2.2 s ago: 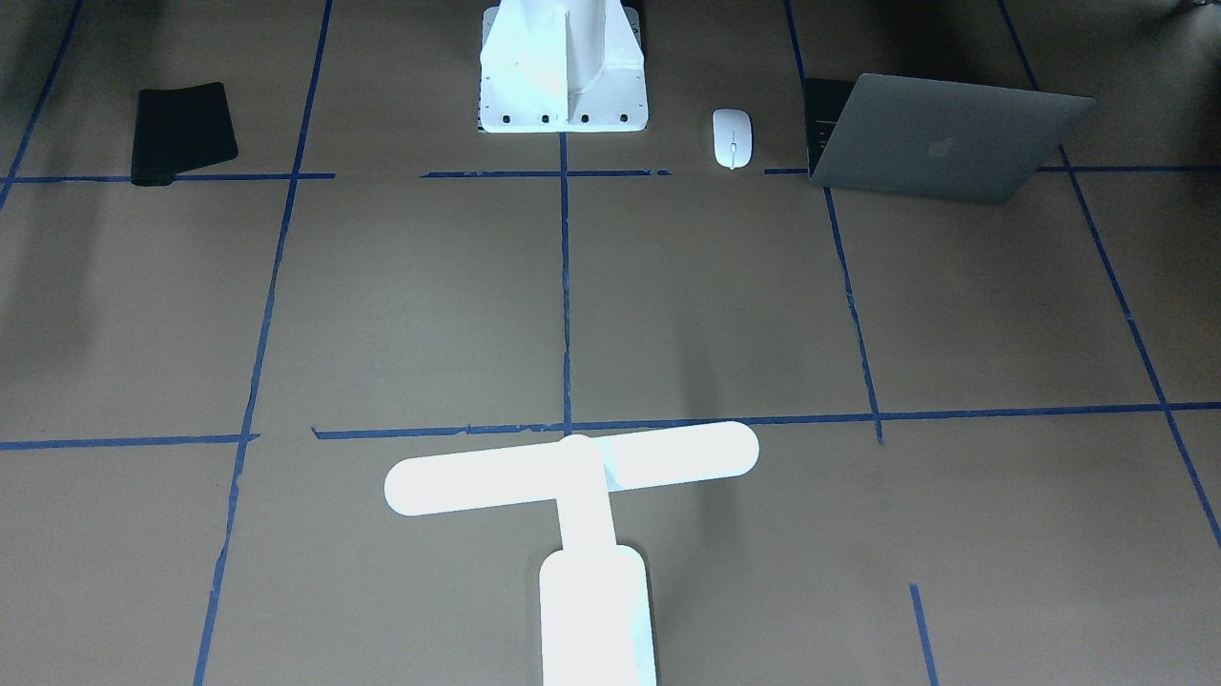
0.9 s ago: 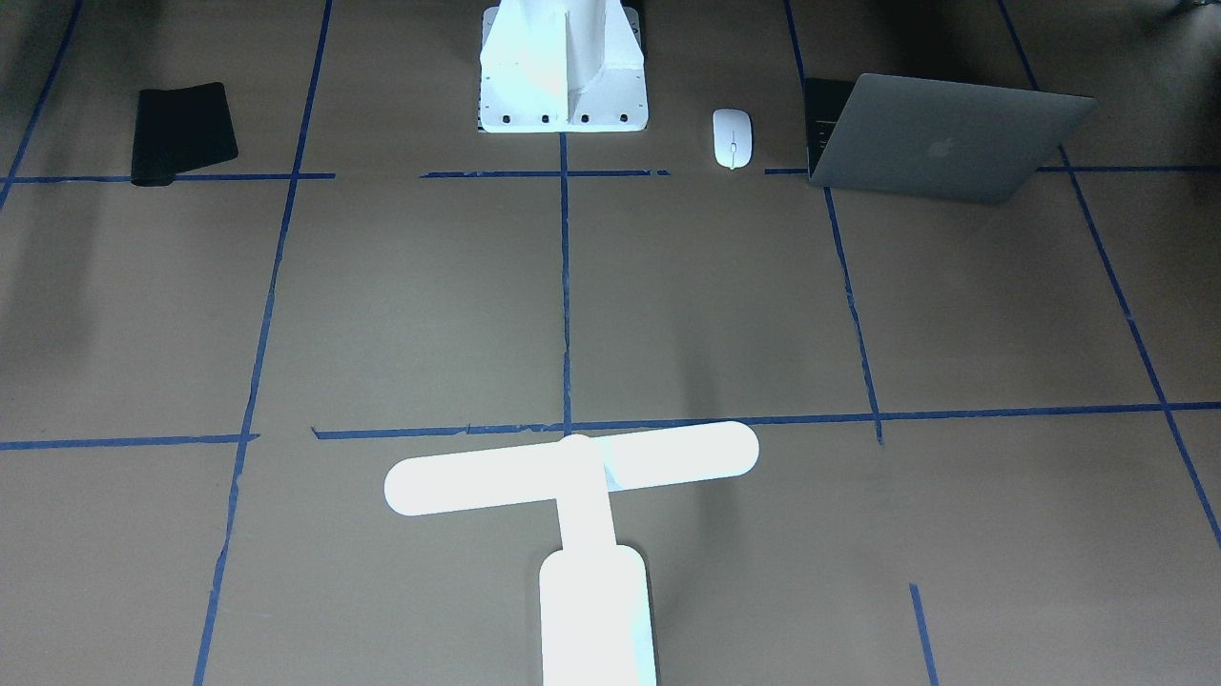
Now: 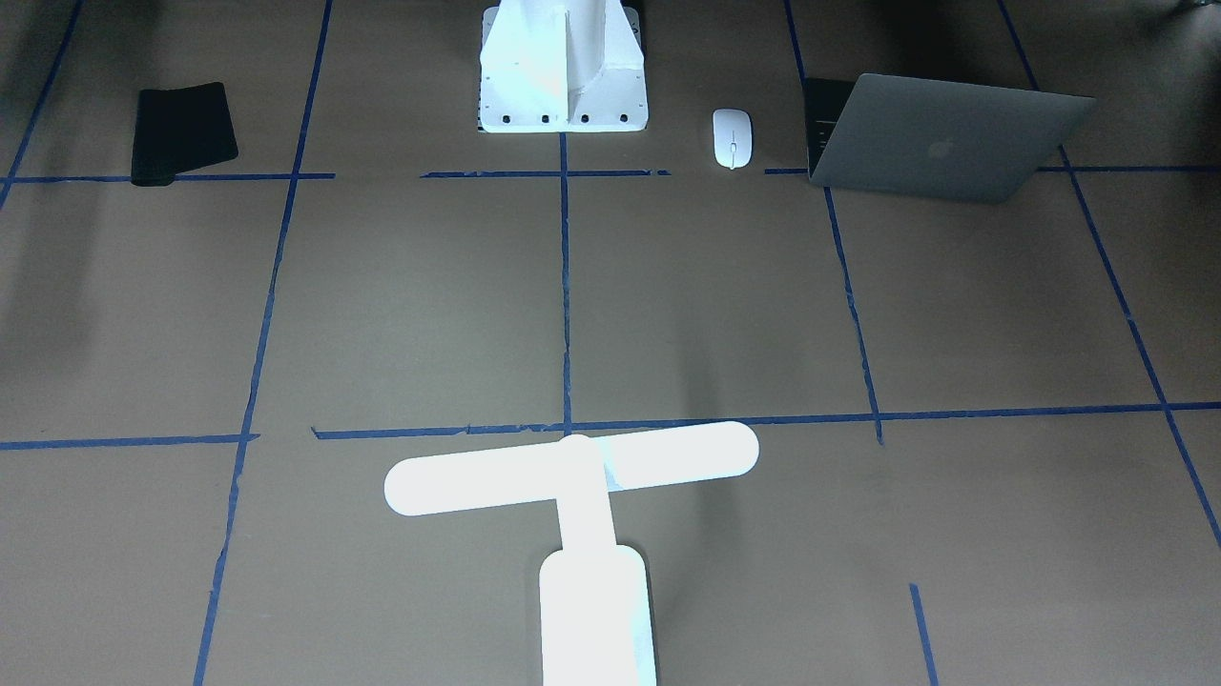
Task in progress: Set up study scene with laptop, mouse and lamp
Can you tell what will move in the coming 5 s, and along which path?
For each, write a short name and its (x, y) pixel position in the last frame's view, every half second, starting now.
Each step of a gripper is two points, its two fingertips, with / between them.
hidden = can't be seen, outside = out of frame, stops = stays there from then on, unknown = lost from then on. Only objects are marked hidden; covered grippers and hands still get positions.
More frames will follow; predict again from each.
robot's left gripper: outside outside outside outside outside/(1177, 163) (1163, 119)/(1105, 129) (1102, 79)/(1061, 108) (1052, 54)/(1030, 98) (996, 56)/(982, 108) (983, 60)/(974, 112) (978, 63)/(970, 113)

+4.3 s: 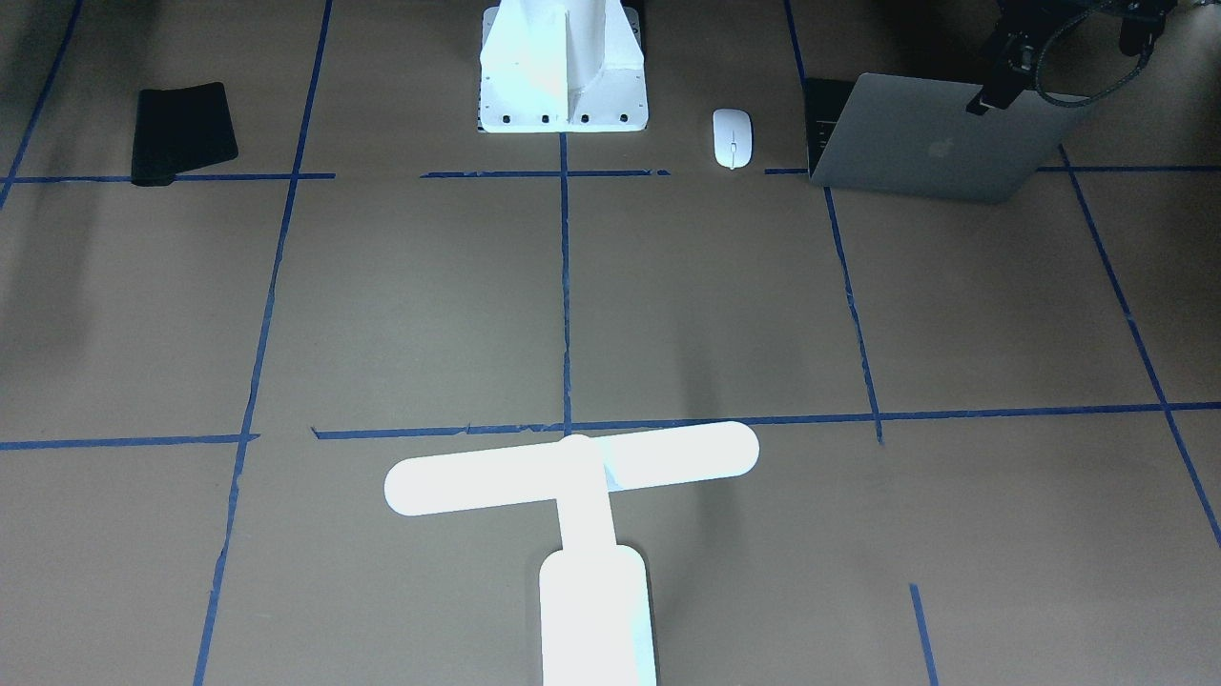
grey laptop: (939, 137) (939, 137) (939, 137) (939, 133) (935, 119) (922, 147) (905, 223) (884, 294) (824, 319) (734, 338) (673, 351)
robot's left gripper: (986, 60)/(974, 113) (979, 60)/(970, 112) (982, 64)/(974, 113) (974, 88)/(973, 96) (965, 86)/(964, 88) (972, 80)/(971, 82) (976, 146)/(977, 149) (918, 251)/(918, 253) (806, 284)/(807, 287) (720, 298)/(721, 300) (685, 327)/(686, 334)

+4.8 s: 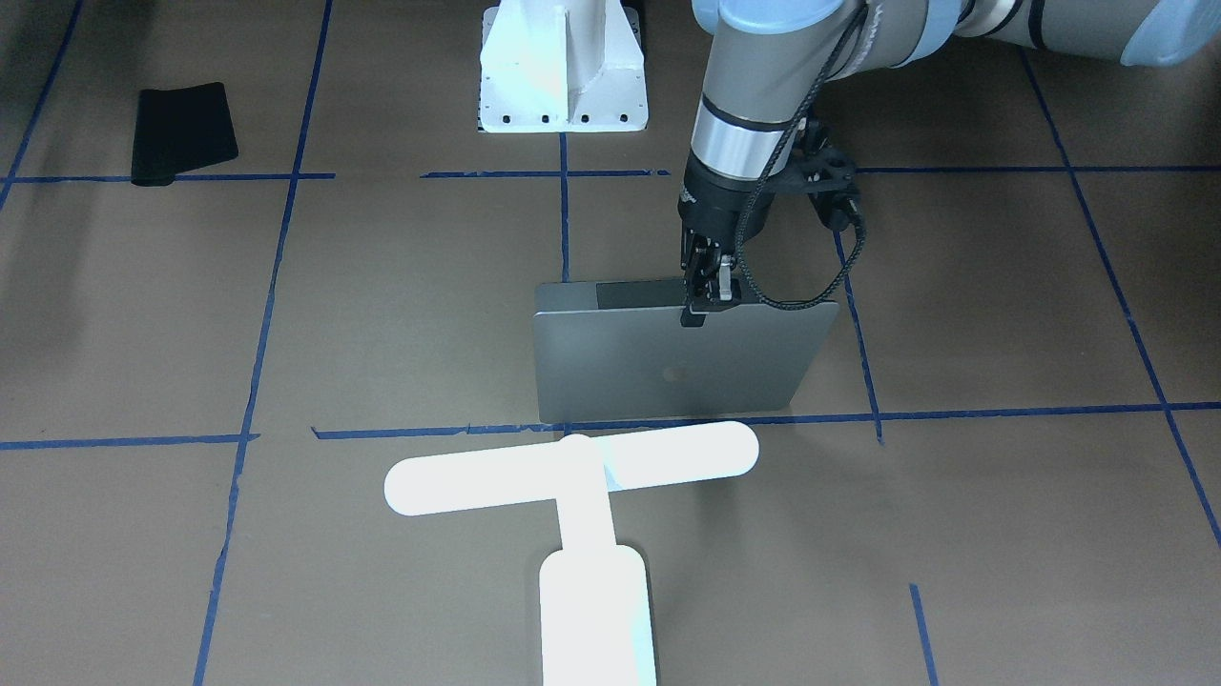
robot's left gripper: (691, 322)/(692, 325) (683, 309)/(686, 346) (718, 223)/(705, 275) (753, 178)/(732, 222) (783, 164)/(749, 201) (823, 153)/(782, 184) (827, 145)/(786, 177) stops
robot's right gripper: outside outside outside outside (63, 205)/outside (132, 190)/(70, 194) (157, 176)/(101, 179) (154, 164)/(104, 165) (163, 161)/(115, 164) (152, 164)/(141, 165) (177, 166)/(176, 166)

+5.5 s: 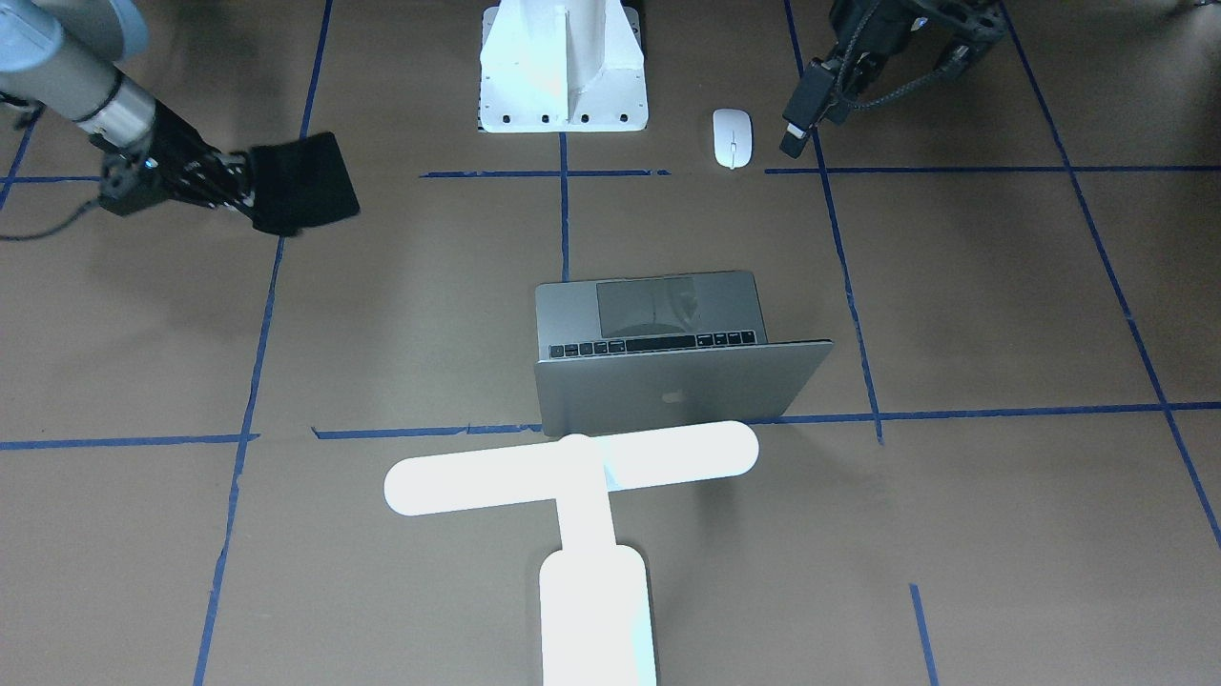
black mouse pad: (301, 183) (392, 293) (413, 320) (432, 344) (441, 354) stops
robot's left gripper: (831, 122)/(790, 152) (833, 114)/(792, 143) (834, 113)/(793, 142) (837, 116)/(793, 145) (816, 103)/(755, 117) (794, 105)/(733, 100) (768, 125)/(711, 117) (761, 139)/(705, 133) stops
robot's right gripper: (278, 233)/(277, 234) (350, 337)/(350, 337) (387, 384)/(387, 384) (399, 391)/(373, 386) (343, 379)/(295, 368) (215, 323)/(167, 317) (181, 298)/(133, 294) (181, 295)/(133, 291) (180, 283)/(133, 281) stops

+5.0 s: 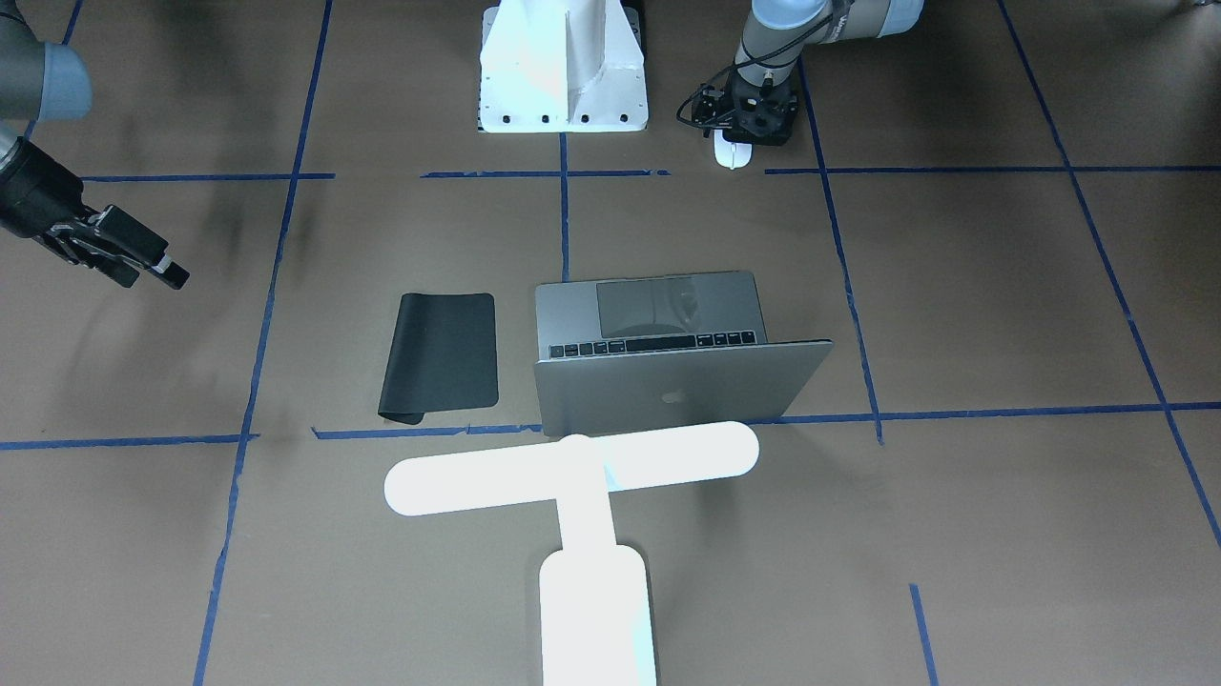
white computer mouse: (733, 137) (728, 135) (702, 138) (619, 154) (537, 179) (458, 237) (390, 292) (401, 321) (411, 349) (424, 347) (437, 346)
robot's left gripper: (759, 140)/(706, 136) (745, 141)/(710, 137) (720, 134)/(684, 128) (634, 153)/(596, 139) (550, 187)/(510, 172) (453, 256)/(409, 243) (405, 345)/(358, 336) (423, 361)/(376, 355) (442, 348)/(396, 343) (451, 354)/(404, 350) (467, 350)/(421, 347)

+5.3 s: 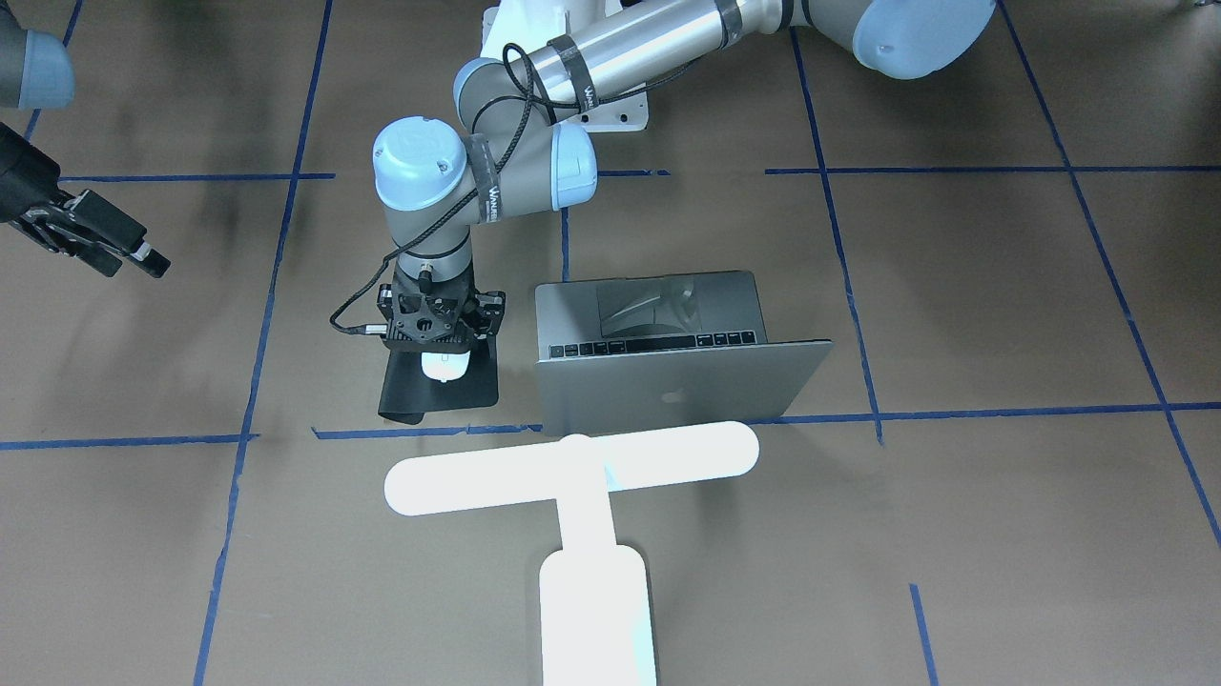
robot's left gripper: (480, 341)/(415, 338) (475, 327)/(405, 323) (551, 274)/(481, 269) (682, 234)/(613, 222) (892, 220)/(821, 203) (1162, 240)/(1080, 218) outside outside outside outside outside
robot's right gripper: (160, 267)/(114, 265) (154, 266)/(108, 265) (128, 269)/(83, 265) (40, 261)/outside outside outside outside stops

